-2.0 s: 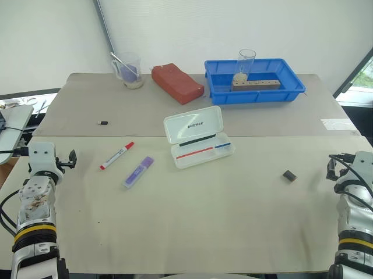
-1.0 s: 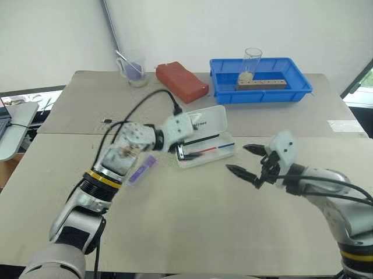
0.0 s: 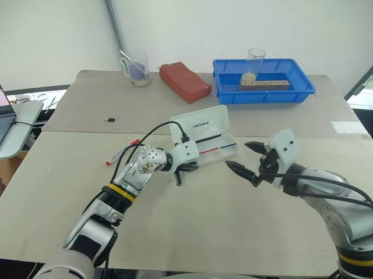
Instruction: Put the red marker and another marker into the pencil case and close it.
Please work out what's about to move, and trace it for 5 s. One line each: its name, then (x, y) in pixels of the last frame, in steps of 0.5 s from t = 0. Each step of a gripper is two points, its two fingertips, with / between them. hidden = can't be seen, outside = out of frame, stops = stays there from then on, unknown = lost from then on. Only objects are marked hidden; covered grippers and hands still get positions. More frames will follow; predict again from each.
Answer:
translucent white pencil case: (204, 137) (206, 152) (207, 164) stops
red-capped white marker: (124, 152) (124, 152) (124, 152) (124, 152) (123, 152) (125, 151) (123, 151) (122, 151) (159, 140) (205, 163) (205, 178)
left gripper: (199, 167)/(197, 164) (192, 180)/(191, 176) (190, 194)/(189, 190) (181, 178)/(178, 164) (168, 145)/(161, 119) (149, 159)/(133, 141) (135, 158)/(122, 148) (124, 156)/(119, 152) (156, 146)/(154, 139) (200, 166)/(199, 161) (203, 179)/(205, 164)
right gripper: (225, 161)/(244, 144) (226, 170)/(241, 149) (227, 197)/(237, 172) (226, 195)/(235, 168) (223, 184)/(233, 156) (206, 177)/(214, 147) (198, 171)/(206, 141) (194, 168)/(202, 137) (219, 181)/(227, 152) (223, 184)/(234, 156) (221, 181)/(234, 153)

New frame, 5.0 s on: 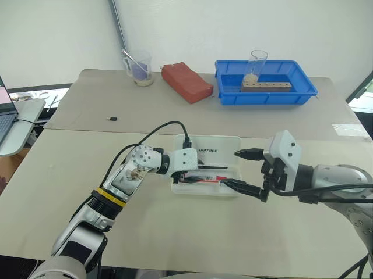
purple highlighter marker: hidden (143, 169) (144, 169) (155, 172) (174, 177) (193, 183) (197, 185) stops
left gripper: (203, 179)/(205, 164) (172, 160)/(162, 138) (155, 167)/(139, 153) (160, 175)/(152, 167) (177, 181)/(172, 172) (194, 188)/(192, 177) (197, 192)/(196, 178) (196, 195)/(197, 166) (212, 172)/(215, 141) (243, 177)/(249, 138) (239, 180)/(244, 142)
right gripper: (221, 181)/(234, 153) (211, 177)/(221, 149) (195, 174)/(201, 141) (198, 175)/(204, 143) (209, 179)/(218, 150) (220, 182)/(231, 157) (223, 184)/(234, 158) (231, 182)/(243, 158) (269, 182)/(287, 165) (295, 188)/(311, 177) (292, 182)/(298, 177)

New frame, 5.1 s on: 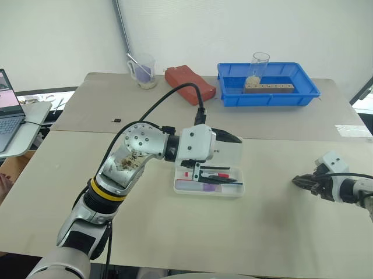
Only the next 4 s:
translucent white pencil case: (210, 166) (207, 165) (209, 165) (209, 165) (209, 165) (210, 165) (211, 172) (211, 180) (210, 181)
small black eraser: (300, 181) (254, 167) (236, 184) (236, 184) (235, 185) (235, 186) (236, 187) (236, 187) hidden
left gripper: (238, 181)/(242, 142) (206, 178)/(207, 144) (200, 191)/(201, 156) (193, 171)/(194, 146) (185, 146)/(185, 133) (181, 127)/(180, 125) (189, 147)/(188, 144) (195, 171)/(194, 168) (197, 177)/(196, 174)
right gripper: (292, 181)/(295, 177) (245, 169)/(247, 164) (229, 187)/(230, 182) (226, 175)/(232, 164) (221, 161)/(232, 142) (219, 149)/(235, 125) (224, 150)/(239, 126) (226, 163)/(237, 139) (226, 176)/(235, 152)

